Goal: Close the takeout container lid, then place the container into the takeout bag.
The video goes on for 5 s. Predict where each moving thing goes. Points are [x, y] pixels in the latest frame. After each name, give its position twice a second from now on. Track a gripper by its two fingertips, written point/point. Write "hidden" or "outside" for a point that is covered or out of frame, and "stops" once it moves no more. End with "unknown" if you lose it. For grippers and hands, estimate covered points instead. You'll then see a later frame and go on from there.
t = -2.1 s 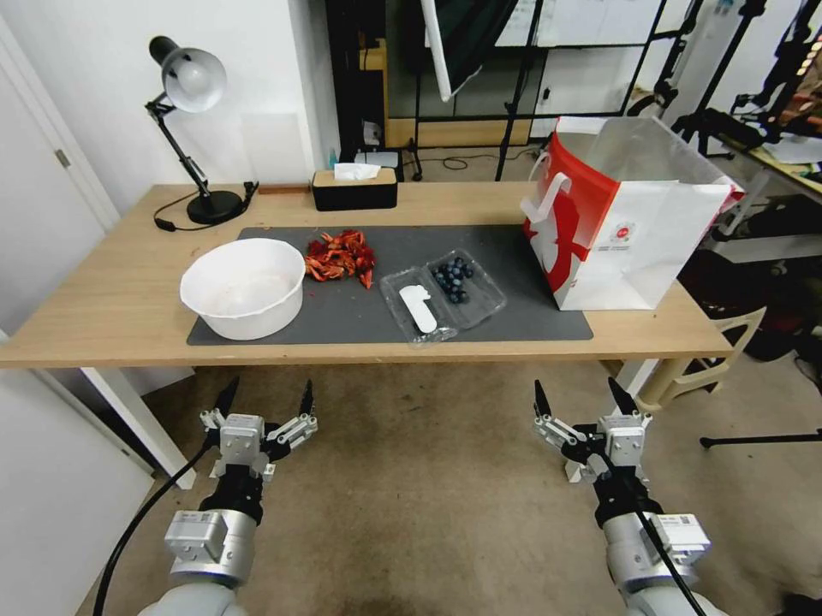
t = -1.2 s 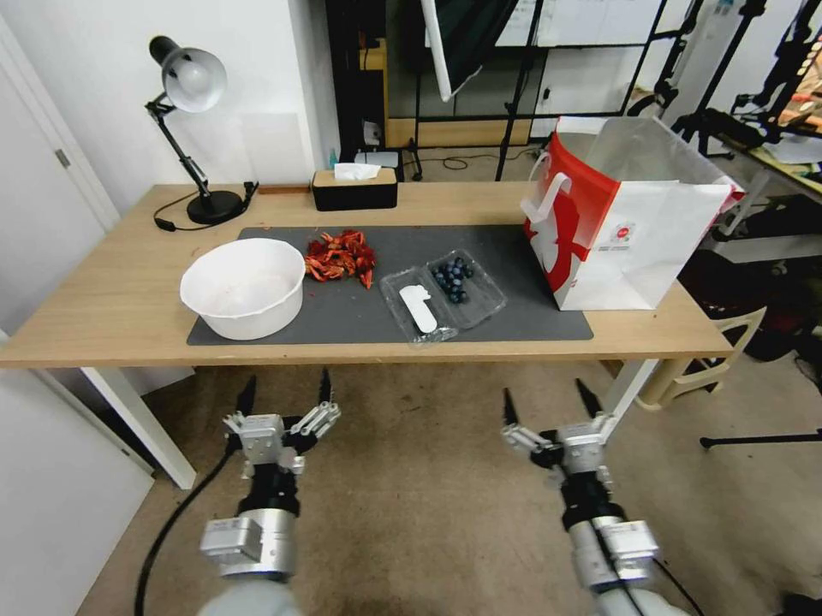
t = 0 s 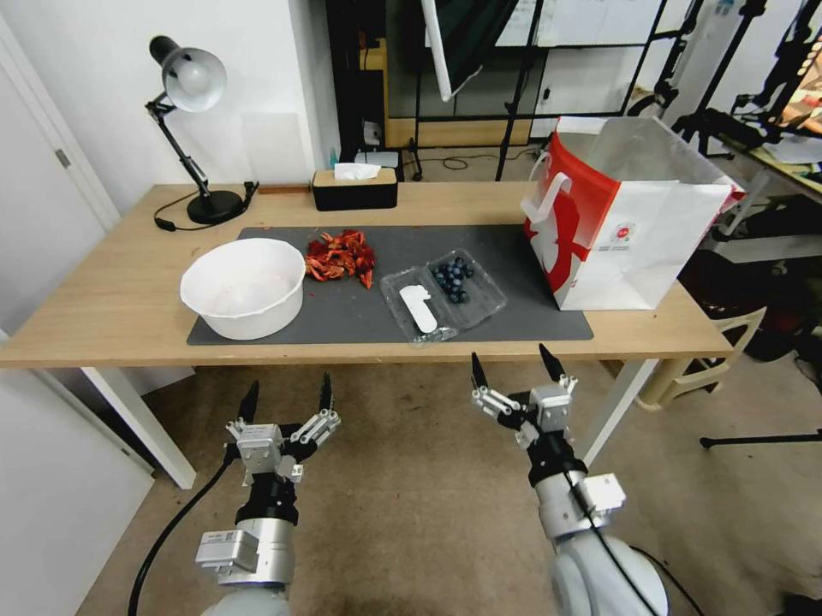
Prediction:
robot's left gripper: [259, 382]/[326, 375] [258, 387]/[324, 380] [249, 390]/[315, 382] [249, 391]/[314, 382] [245, 392]/[310, 382] [244, 395]/[309, 384] [241, 398]/[307, 387] [241, 400]/[306, 388] [250, 395]/[313, 383] [304, 384]/[351, 366] [352, 344]/[375, 313]
robot's right gripper: [539, 347]/[474, 356] [489, 337]/[446, 326] [468, 331]/[427, 315] [462, 333]/[421, 318] [453, 334]/[412, 319] [448, 325]/[406, 313] [424, 322]/[381, 312] [422, 332]/[378, 322] [490, 309]/[435, 317] [574, 336]/[507, 347] [571, 367]/[505, 378]

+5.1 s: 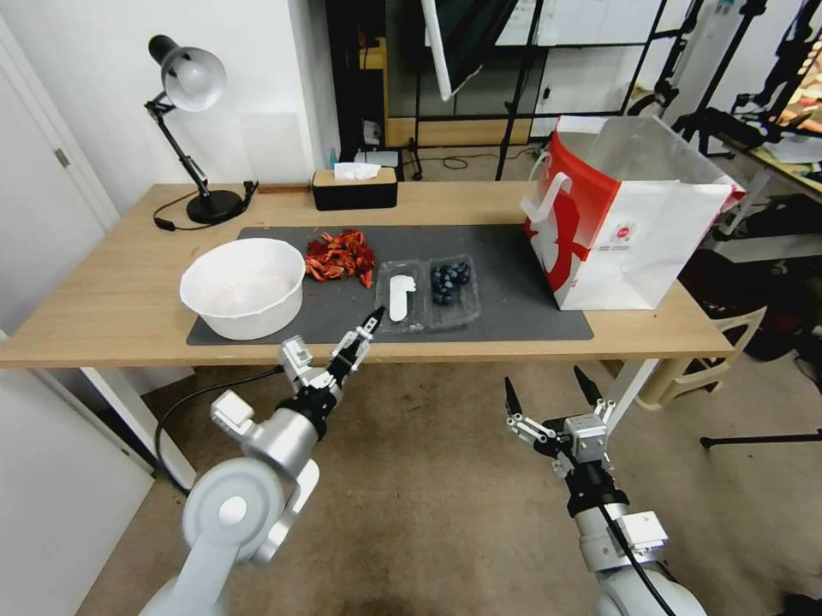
robot's left gripper: [361, 342]/[382, 310] [367, 335]/[389, 304] [364, 325]/[391, 295] [409, 333]/[435, 298] [427, 339]/[453, 305] [429, 335]/[454, 300] [427, 332]/[451, 297] [426, 328]/[450, 293] [427, 331]/[450, 296] [419, 336]/[443, 301] [415, 334]/[438, 299]
robot's right gripper: [573, 369]/[507, 380] [566, 359]/[499, 371] [563, 364]/[497, 375] [563, 369]/[498, 380] [565, 370]/[500, 381] [566, 373]/[500, 383] [566, 374]/[500, 384] [564, 376]/[499, 386] stops

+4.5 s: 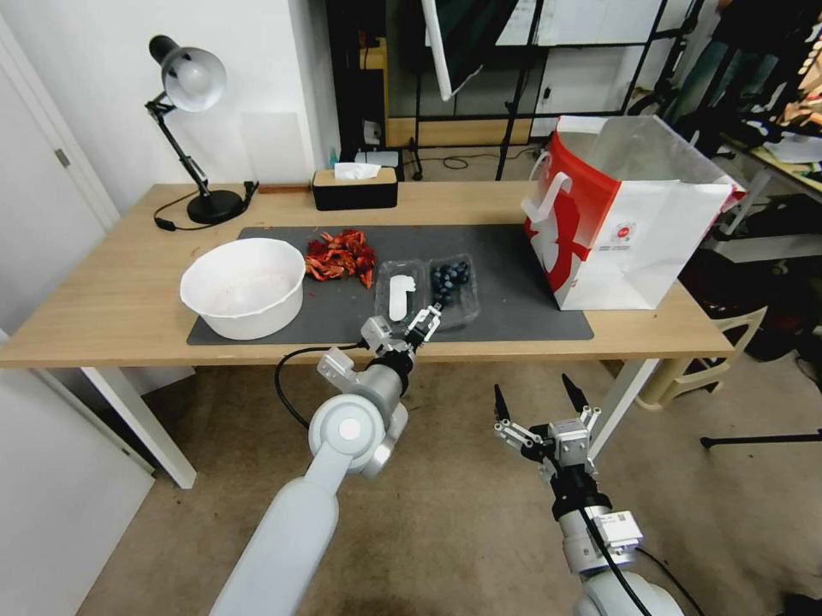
clear plastic blueberry container: [426, 294] [427, 290] [428, 287] [435, 284] [448, 284] [451, 286] [452, 288] stops
robot's left gripper: [419, 336]/[443, 301] [415, 334]/[438, 299] [409, 320]/[438, 290] [402, 291]/[439, 271] [438, 282]/[476, 266] [467, 299]/[498, 279] [466, 309]/[480, 299] [467, 306]/[467, 305] [462, 307]/[462, 307] stops
robot's right gripper: [562, 377]/[497, 387] [559, 379]/[495, 389] [558, 381]/[493, 391] [559, 383]/[494, 394] [561, 381]/[496, 392] [564, 385]/[498, 395] [561, 355]/[500, 358] [539, 313]/[504, 293] [517, 292]/[485, 266] [494, 294]/[458, 272] [476, 296]/[446, 278]

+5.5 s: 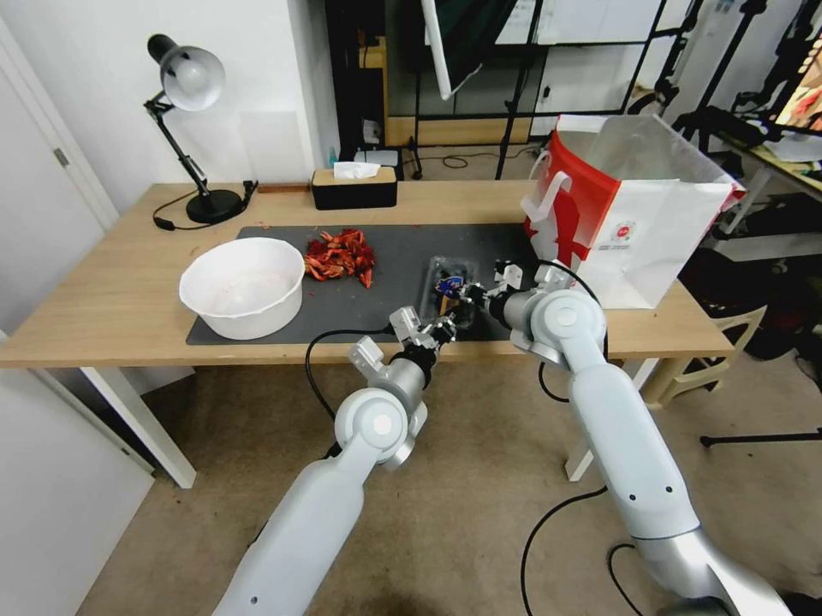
clear plastic blueberry container: [451, 294] [475, 276] [493, 208] [538, 177] [590, 157] [632, 141] hidden hidden hidden hidden hidden
robot's left gripper: [456, 308]/[457, 308] [403, 311]/[403, 311] [339, 334]/[359, 333] [273, 384]/[326, 384] [252, 403]/[309, 401] [251, 403]/[307, 400] [249, 399]/[305, 396] [241, 394]/[298, 390] [240, 404]/[298, 400] [241, 411]/[300, 409] [240, 413]/[298, 411]
robot's right gripper: [465, 295]/[457, 290] [470, 274]/[470, 274] [504, 218]/[504, 218] [597, 73]/[597, 73] [693, 58]/[693, 58] [688, 121]/[665, 114] [683, 110]/[626, 97] [592, 204]/[528, 215] [594, 330]/[530, 334] [578, 393]/[518, 394] [576, 392]/[516, 393]

